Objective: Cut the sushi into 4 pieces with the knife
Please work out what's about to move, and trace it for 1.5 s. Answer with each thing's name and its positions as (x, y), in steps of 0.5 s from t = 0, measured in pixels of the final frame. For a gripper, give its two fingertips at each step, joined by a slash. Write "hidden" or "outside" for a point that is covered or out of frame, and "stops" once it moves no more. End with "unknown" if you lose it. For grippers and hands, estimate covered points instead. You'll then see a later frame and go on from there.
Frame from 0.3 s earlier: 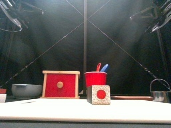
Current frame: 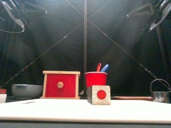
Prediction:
left gripper: (46, 12)/(31, 29) (52, 20)/(34, 34) (52, 22)/(34, 36) (52, 24)/(34, 37)
right gripper: (127, 16)/(142, 31) (103, 40)/(113, 42) (99, 48)/(108, 51) (95, 56)/(102, 60)

